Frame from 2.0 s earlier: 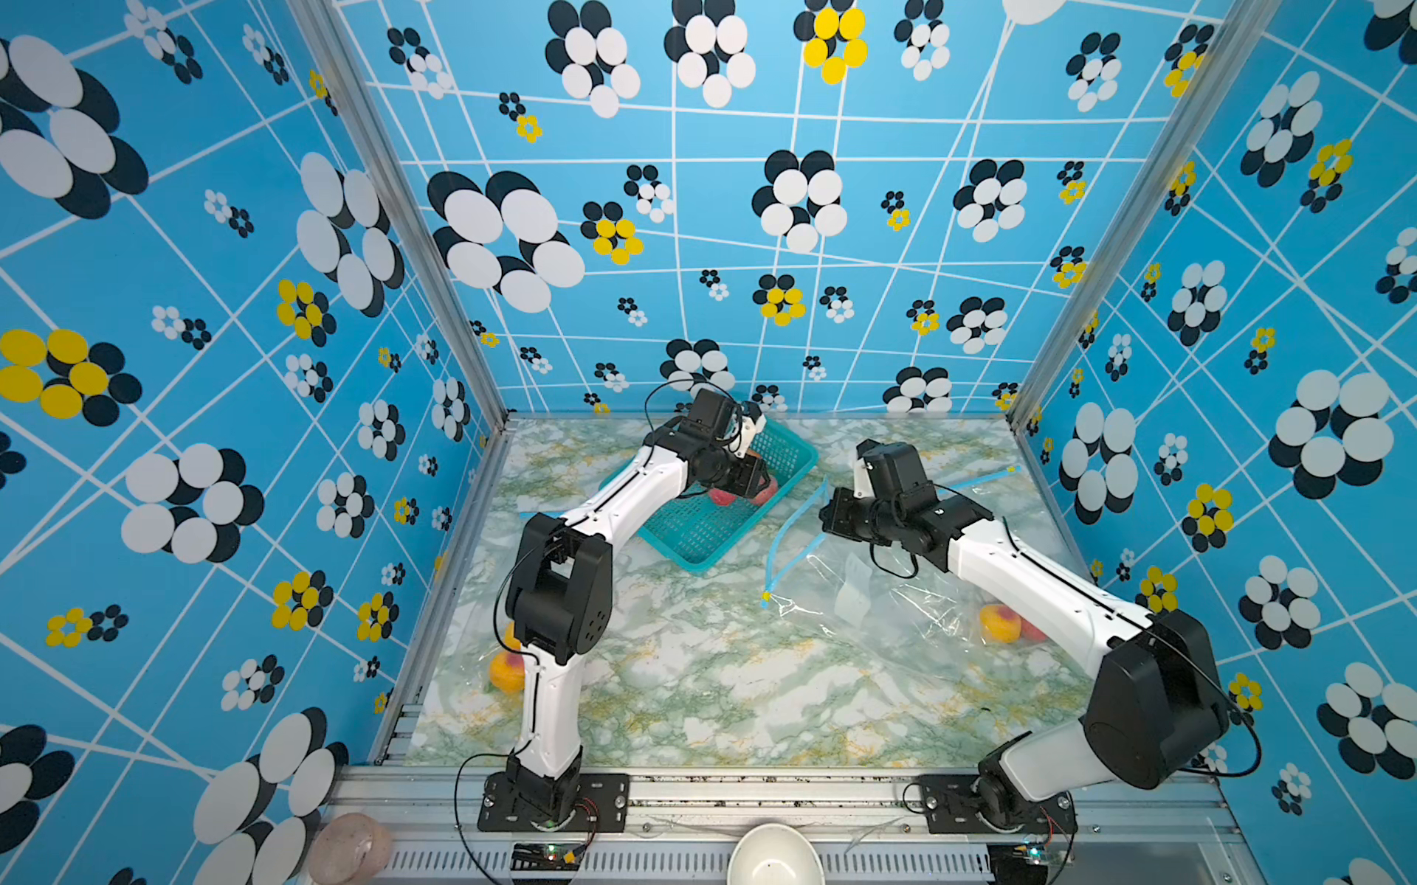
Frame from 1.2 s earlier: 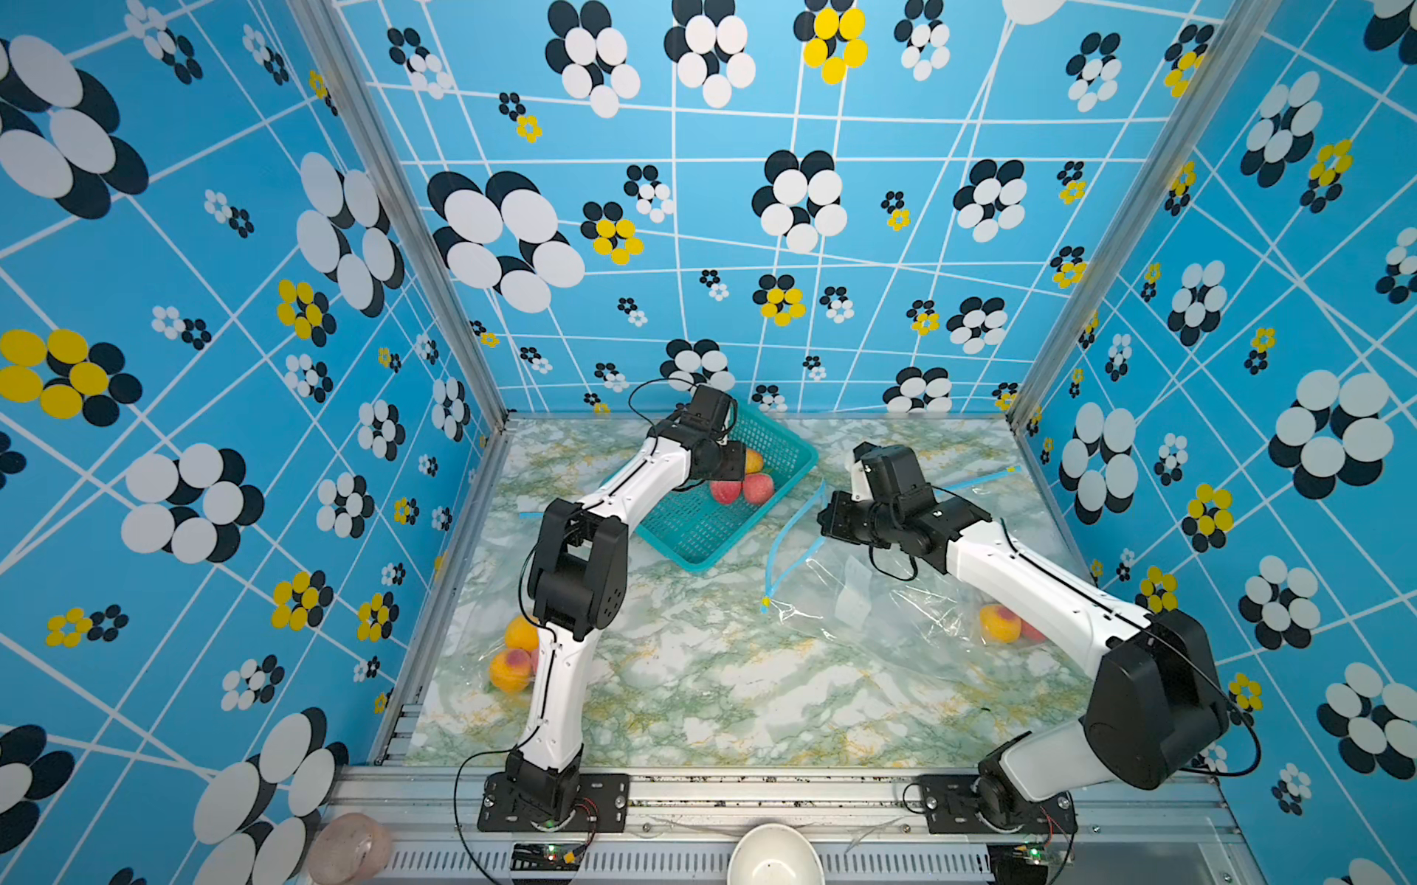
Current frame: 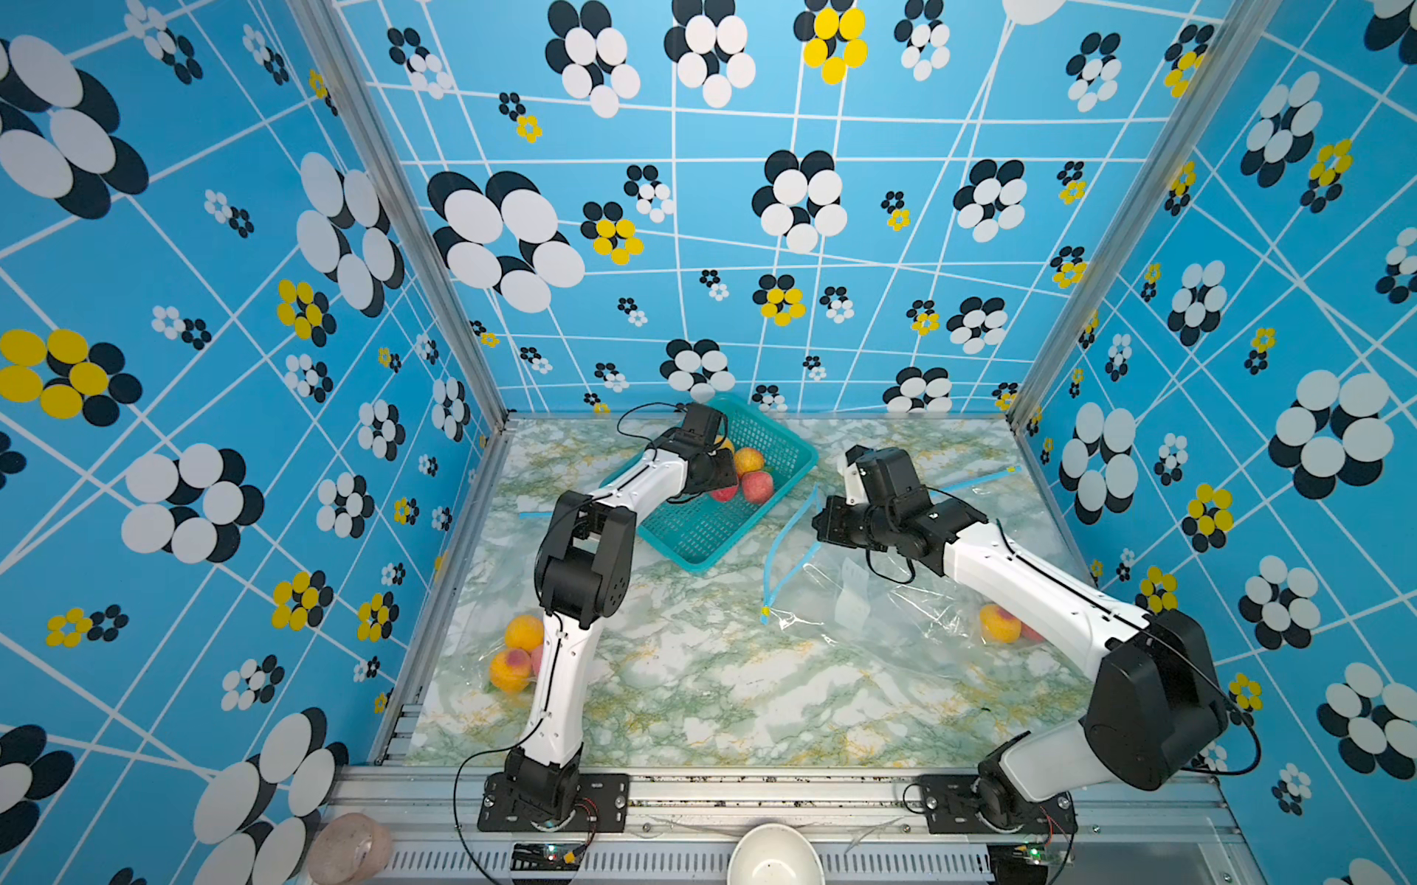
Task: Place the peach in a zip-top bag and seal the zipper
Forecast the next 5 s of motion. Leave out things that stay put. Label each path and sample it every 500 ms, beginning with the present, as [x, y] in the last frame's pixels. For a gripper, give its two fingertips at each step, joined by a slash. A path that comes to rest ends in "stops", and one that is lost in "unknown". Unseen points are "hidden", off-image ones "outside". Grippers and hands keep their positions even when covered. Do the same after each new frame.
clear zip-top bag with blue zipper: [875, 586] [873, 581] [872, 577] [870, 579] [869, 573] [877, 555] stops
pink-red peach: [724, 489] [755, 499] [782, 514] [790, 542] [806, 552] [826, 544] [828, 552] [825, 562] stops
left gripper: [737, 480]/[713, 493] [763, 486]/[745, 504] [787, 499]/[773, 521] [798, 525]/[786, 549] [805, 521]/[792, 548] [780, 484]/[769, 512] [766, 470]/[751, 494] [772, 471]/[755, 495] [777, 466]/[762, 493] [783, 461]/[769, 491] [792, 483]/[779, 514]
right gripper: [813, 520]/[815, 529] [809, 511]/[811, 519] [805, 504]/[807, 510] [801, 504]/[803, 510] [811, 503]/[813, 510] [825, 486]/[827, 493] [827, 494]/[829, 501] [825, 507]/[828, 513] stops

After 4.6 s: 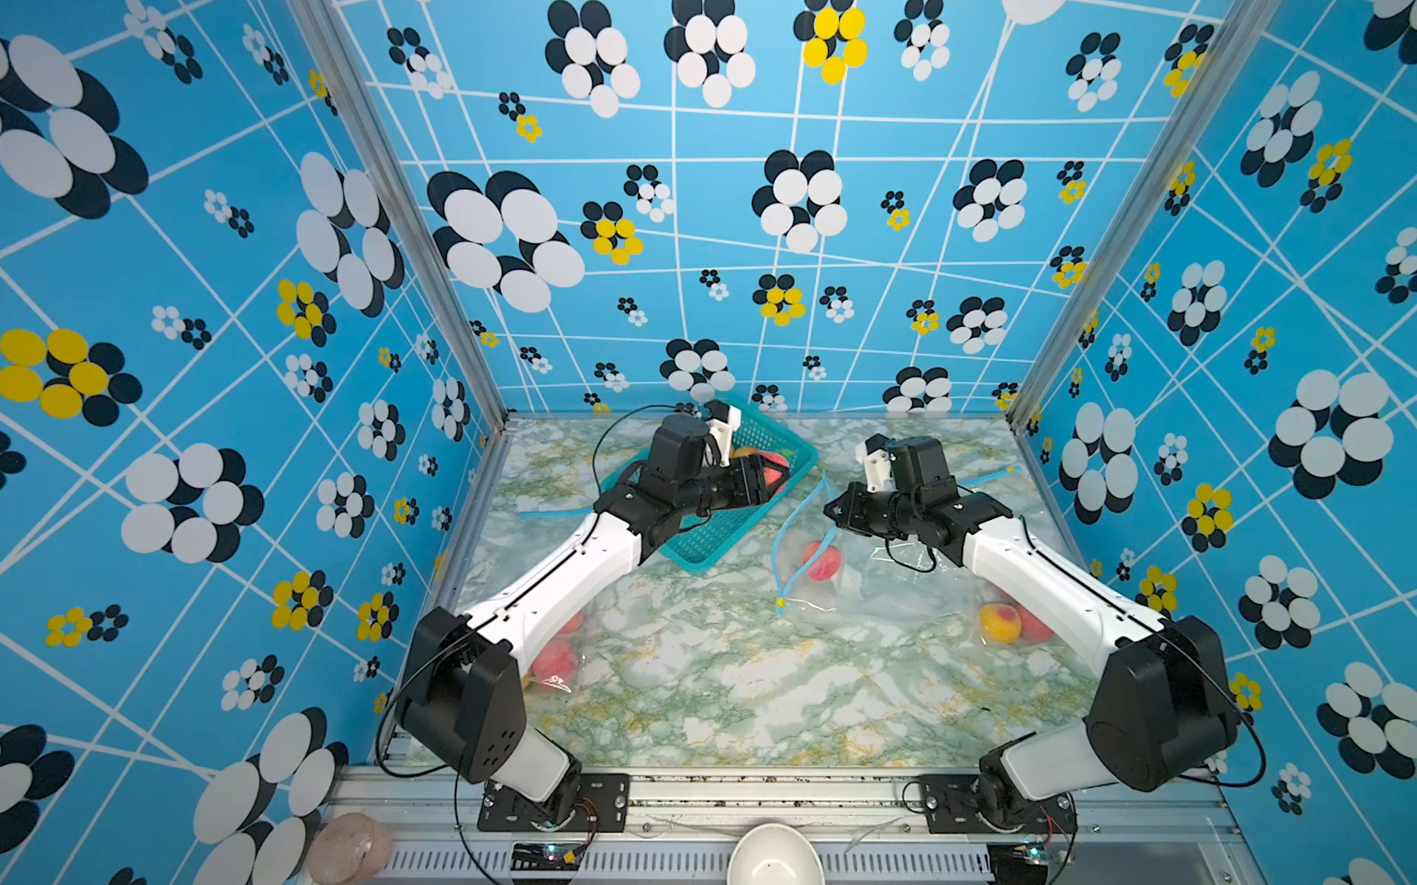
pink peach: [770, 469] [777, 511] [783, 552] [787, 568] [789, 567] [790, 566] [790, 566] [793, 575] [793, 575] [796, 558] [798, 551]
orange-red peach: [748, 462] [748, 462] [748, 462] [748, 462] [748, 462] [748, 462] [748, 462] [748, 462] [748, 449] [788, 471] [802, 497]
left gripper: [784, 460]/[770, 491] [794, 489]/[782, 520] [804, 517]/[793, 548] [796, 508]/[784, 537] [776, 474]/[763, 500] [765, 454]/[748, 477] [766, 454]/[746, 476] [762, 454]/[744, 476] [755, 438]/[742, 462] [795, 463]/[776, 491] [810, 491]/[790, 518]

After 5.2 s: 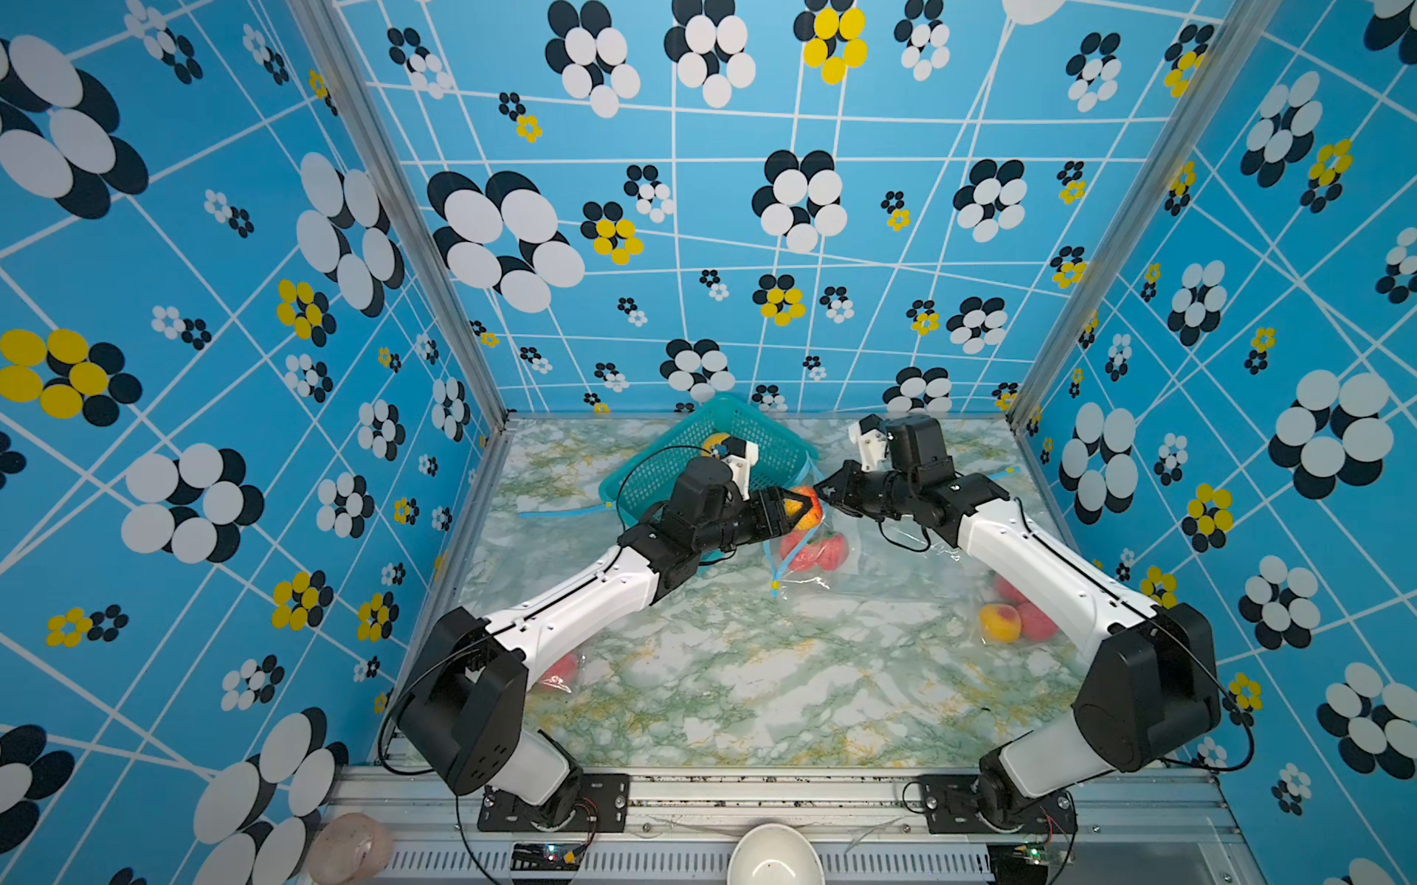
pink-red peach: [830, 551] [837, 549] [841, 553] [844, 551] [864, 549] [886, 552] stops
pink peach: [799, 551] [808, 558] [813, 564] [813, 555] [839, 548] [863, 549] stops
orange-red peach: [801, 509] [799, 511] [799, 513] [790, 518] [813, 530] [837, 541] stops
left gripper: [810, 502]/[790, 529] [806, 504]/[790, 531] [806, 507]/[790, 533] [801, 513]/[788, 542] [816, 501]/[804, 531] [803, 470]/[787, 499] [778, 450]/[762, 478] [754, 442]/[738, 469] [746, 444]/[724, 469] [739, 447]/[715, 468] [735, 427]/[716, 449]

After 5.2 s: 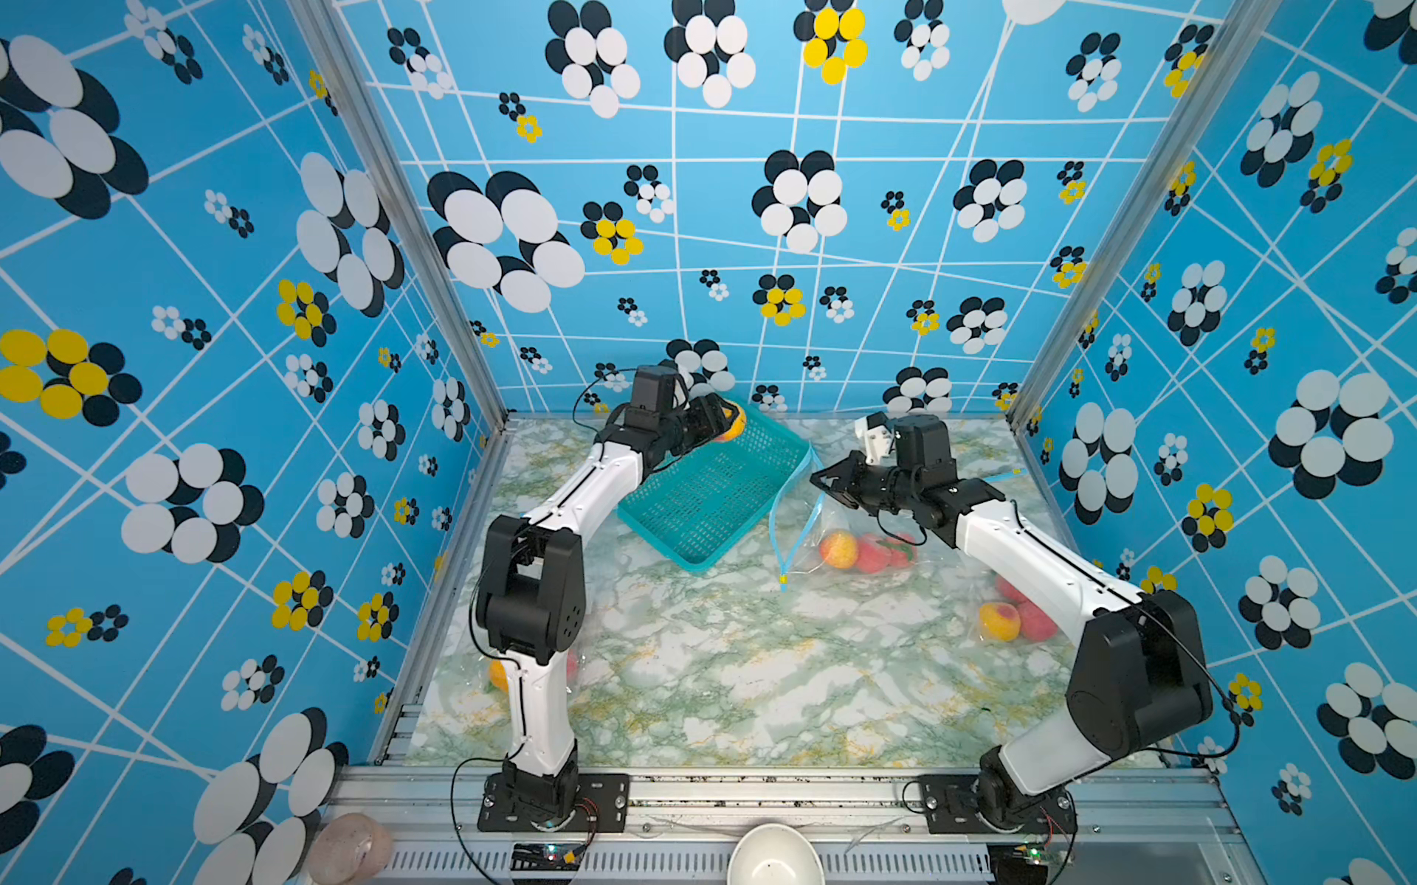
yellow peach: [726, 420] [773, 476] [791, 511] [799, 514] [818, 530] [821, 529] stops
left gripper: [733, 409]/[717, 434] [782, 467]/[762, 493] [804, 502]/[784, 527] [816, 503]/[800, 529] [817, 496]/[804, 523] [790, 506]/[771, 532] [782, 530]/[760, 555] [779, 551]/[755, 575] [785, 561]/[763, 583] [788, 556]/[770, 576] [786, 553]/[780, 562]
right gripper: [810, 476]/[813, 482] [810, 473]/[813, 480] [816, 466]/[818, 473] [815, 469]/[817, 475] [813, 467]/[815, 474] [815, 461]/[817, 467] [820, 454]/[822, 461] stops

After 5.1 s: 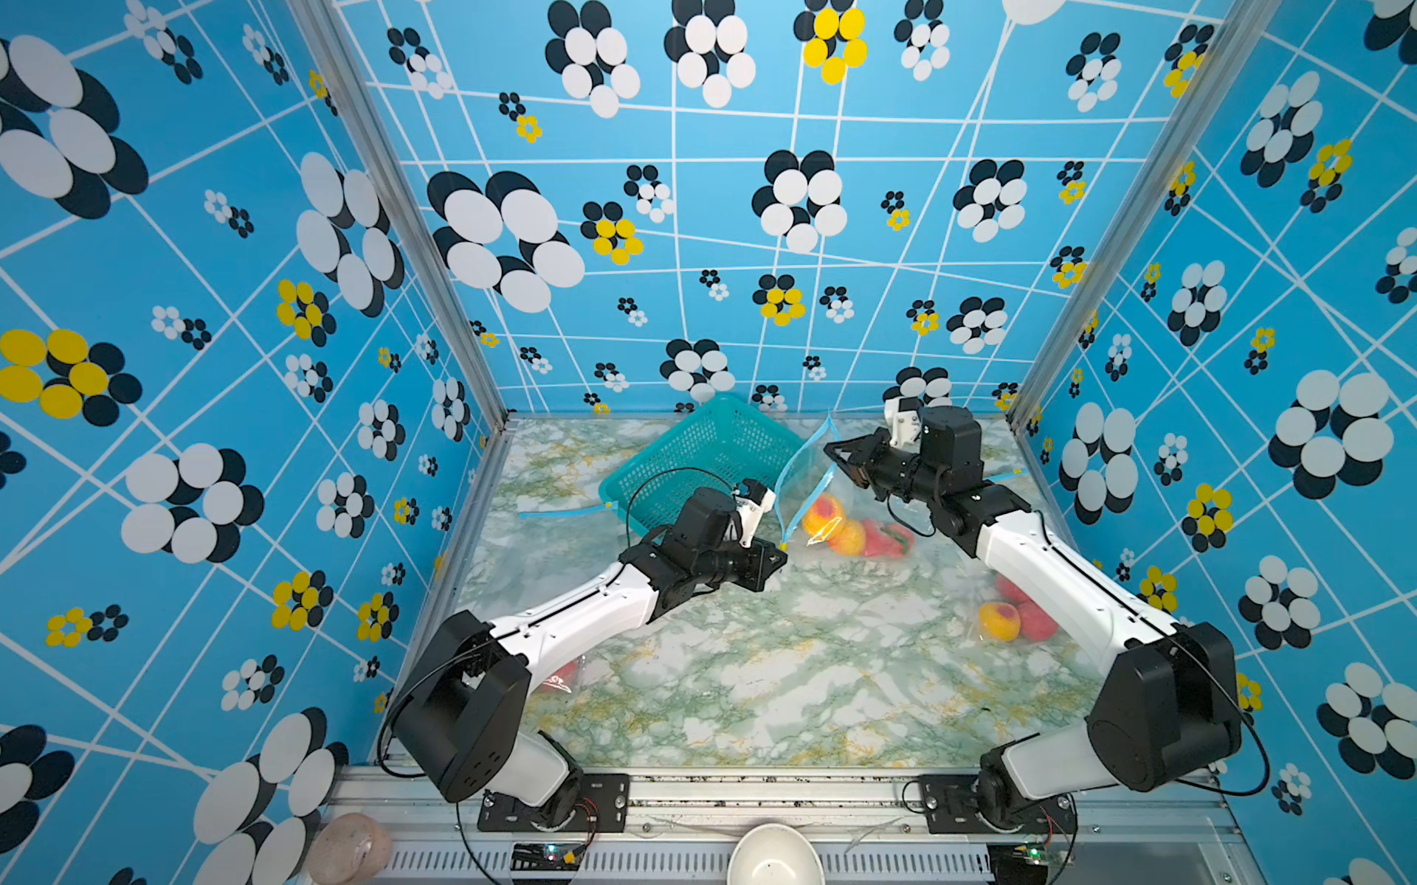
clear zip-top bag with blue zipper: [866, 507] [834, 501] [792, 521] [775, 532] stops
pink-red peach: [890, 542] [843, 573] [778, 590] [751, 595] [749, 595] [748, 592] [748, 586] [748, 581] [750, 581] [753, 589] [755, 595]
pink peach: [868, 540] [835, 557] [789, 573] [772, 577] [773, 575] [774, 574] [775, 573] [777, 571] [780, 572] stops
orange-red peach: [846, 538] [824, 536] [785, 549] [783, 550] [794, 546] [797, 546] [801, 545] [805, 544] stops
yellow peach: [824, 520] [822, 497] [797, 521] [783, 535] [783, 535] [786, 535] [790, 535] stops
left gripper: [786, 553]/[782, 560] [790, 510]/[785, 517] [789, 501]/[784, 508] [787, 501]/[782, 508] [786, 504]/[782, 510] [785, 502]/[780, 509] [782, 498]/[778, 505] [780, 494]/[775, 501] [779, 504]/[775, 510] stops
right gripper: [824, 445]/[826, 451] [845, 431]/[847, 438] [845, 461]/[837, 480] [832, 482]/[820, 505] [825, 476]/[814, 501] [823, 472]/[813, 497] [820, 478]/[810, 499] [816, 483]/[806, 502] [801, 480]/[796, 502] [788, 485]/[785, 506] [784, 489]/[780, 509]

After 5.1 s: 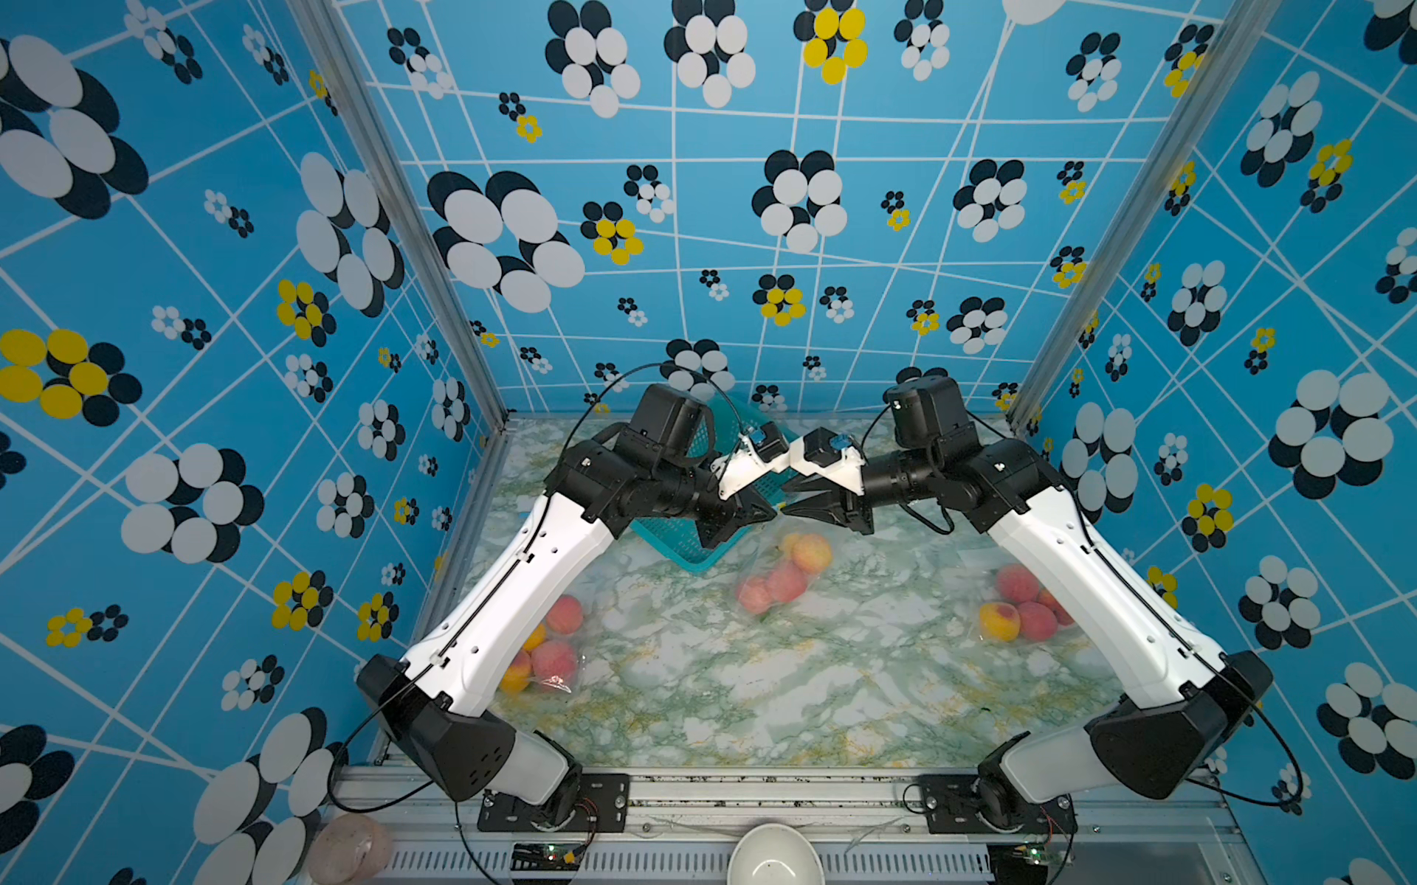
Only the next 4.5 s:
clear zip-top bag with blue zipper: [779, 540] [780, 540] [782, 542] [797, 544] [812, 546] [822, 544] [834, 544] [834, 547] [833, 551] [839, 559]
pink peach: [784, 582] [784, 582] [788, 584] [787, 580] [788, 580] [790, 577] [803, 579] [806, 584] stops
orange-red peach: [810, 553] [811, 556] [815, 560] [819, 564] [821, 564] [824, 565] [838, 566] stops
yellow peach: [797, 544] [798, 547] [804, 551] [811, 557] [815, 560] [817, 560] [831, 562] stops
left gripper: [777, 511]/[773, 518] [775, 507]/[770, 514] [775, 509]/[770, 516] [764, 503]/[760, 510] [749, 496]/[745, 503] [749, 486]/[744, 493] [773, 491]/[769, 498] [786, 494]/[782, 501] [799, 498]/[794, 504] [810, 514]/[793, 535]
right gripper: [784, 489]/[779, 509] [781, 495]/[781, 515] [779, 502]/[777, 513] [818, 495]/[816, 503] [871, 483]/[869, 490] [910, 479]/[914, 492] [900, 457]/[930, 492] [884, 467]/[907, 502] [869, 475]/[883, 510] [876, 480]/[885, 507]

